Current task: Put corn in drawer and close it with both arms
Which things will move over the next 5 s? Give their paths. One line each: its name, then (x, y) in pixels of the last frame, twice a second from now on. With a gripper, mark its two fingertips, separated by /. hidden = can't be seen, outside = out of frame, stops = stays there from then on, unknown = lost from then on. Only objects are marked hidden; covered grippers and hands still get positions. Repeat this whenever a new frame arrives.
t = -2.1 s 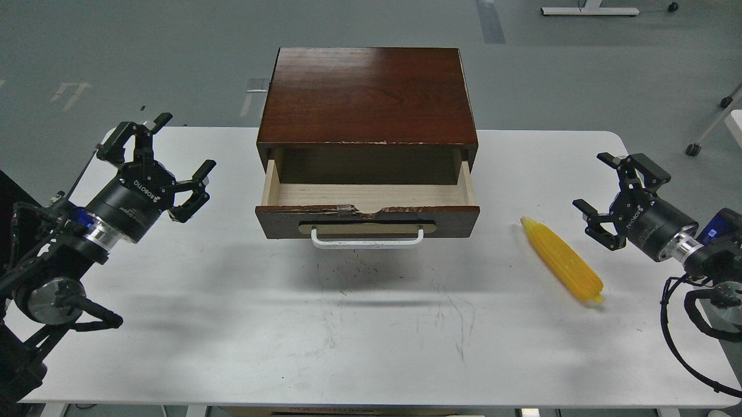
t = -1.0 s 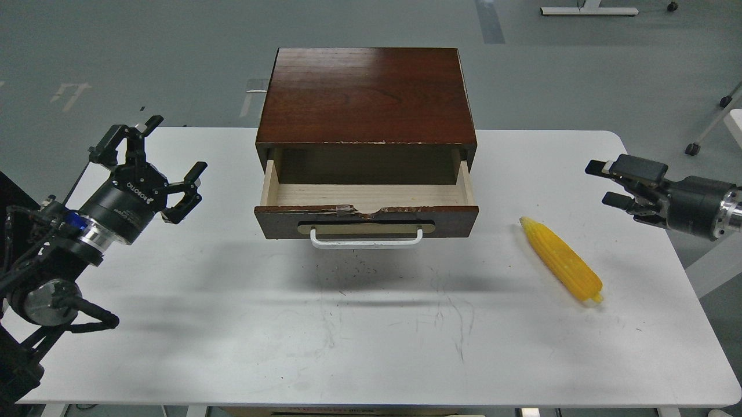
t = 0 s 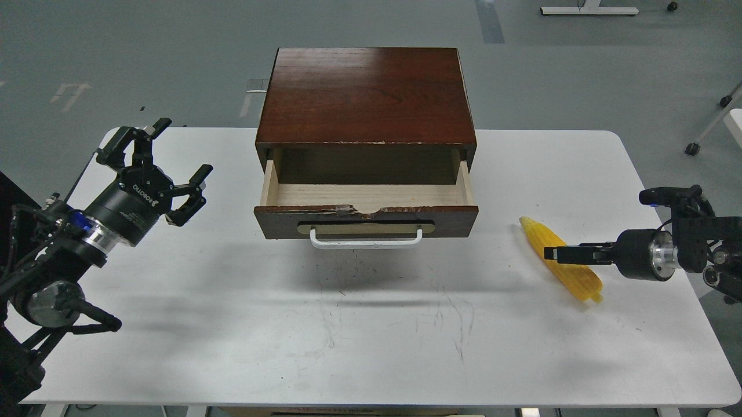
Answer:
yellow corn cob: (561, 261) (558, 253) (552, 214) (495, 118) (390, 131) (372, 166) (370, 186) stops
robot's right gripper: (550, 251)/(581, 251) (550, 264)/(566, 264) (555, 226)/(564, 226) (510, 125)/(519, 120) (396, 138)/(402, 127) (385, 177)/(388, 164) (379, 193)/(388, 155) (364, 159)/(382, 113) (450, 19)/(476, 39) (579, 100)/(562, 142) (573, 137)/(547, 178)

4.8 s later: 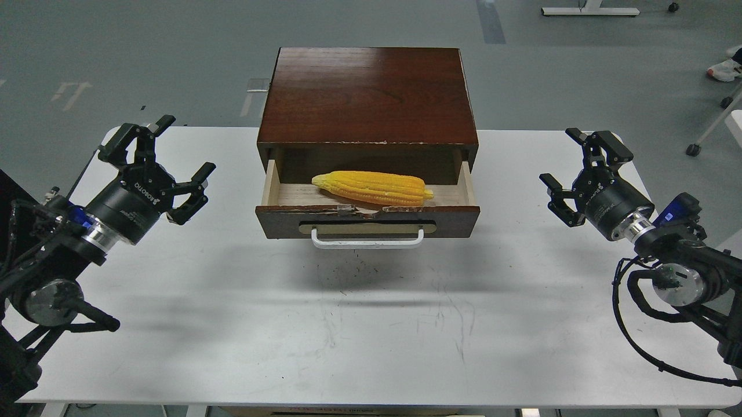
yellow corn cob: (372, 188) (372, 188) (372, 188) (372, 188) (372, 188) (372, 188) (371, 181) (370, 170) (370, 158) hidden hidden
wooden drawer with white handle: (368, 200) (368, 200) (368, 200) (368, 200) (368, 200) (368, 200) (365, 194) (364, 184) (365, 171) (366, 159) (366, 154)
robot's left gripper: (169, 115)/(209, 158) (178, 81)/(211, 127) (335, 153)/(330, 159) (394, 260)/(394, 260) (381, 279)/(381, 279) (369, 256)/(369, 256) (360, 241)/(360, 241) (353, 227)/(353, 227) (350, 213)/(350, 213) (342, 197)/(342, 197) (340, 189)/(340, 189)
robot's right gripper: (574, 133)/(548, 174) (573, 139)/(547, 180) (572, 144)/(547, 185) (568, 156)/(546, 196) (568, 156)/(545, 196) (571, 155)/(548, 195) (571, 161)/(548, 201) (571, 163)/(549, 203) (572, 163)/(549, 203) (572, 168)/(549, 208) (572, 170)/(550, 210)

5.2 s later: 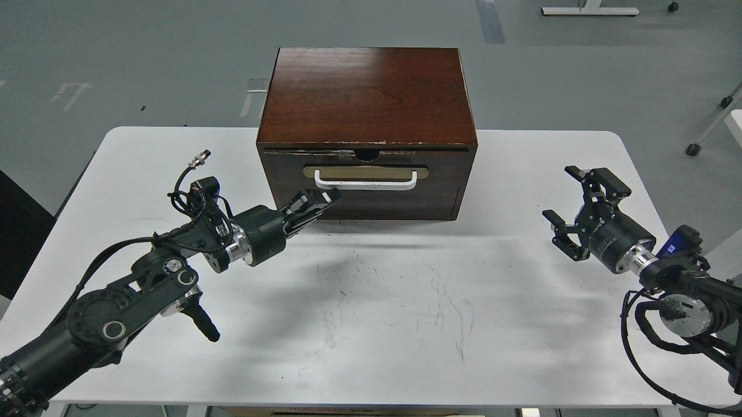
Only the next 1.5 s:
robot's left gripper: (340, 191)/(340, 191) (339, 183)/(339, 183) (343, 199)/(329, 224) (240, 94)/(267, 141)
robot's right gripper: (572, 170)/(550, 210) (572, 173)/(550, 212) (575, 169)/(552, 209) (582, 154)/(556, 194)

